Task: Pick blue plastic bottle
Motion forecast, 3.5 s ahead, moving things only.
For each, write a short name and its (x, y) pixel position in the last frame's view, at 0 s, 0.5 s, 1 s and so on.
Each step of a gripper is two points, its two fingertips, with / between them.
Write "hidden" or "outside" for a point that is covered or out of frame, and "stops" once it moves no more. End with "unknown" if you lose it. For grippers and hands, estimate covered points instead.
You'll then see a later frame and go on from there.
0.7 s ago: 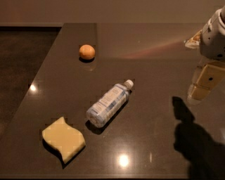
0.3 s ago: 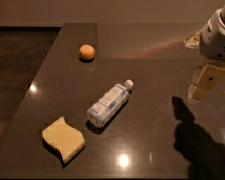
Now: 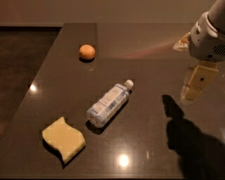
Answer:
blue-labelled plastic bottle: (109, 104) (109, 104) (109, 104) (109, 104) (109, 104) (110, 104) (108, 94) (107, 84)
robot gripper: (186, 103)/(174, 48) (164, 105)/(143, 54) (148, 110)/(120, 64) (137, 116)/(104, 75) (129, 120)/(97, 87) (121, 113)/(102, 91) (117, 100)/(102, 82) (116, 89)/(101, 72)

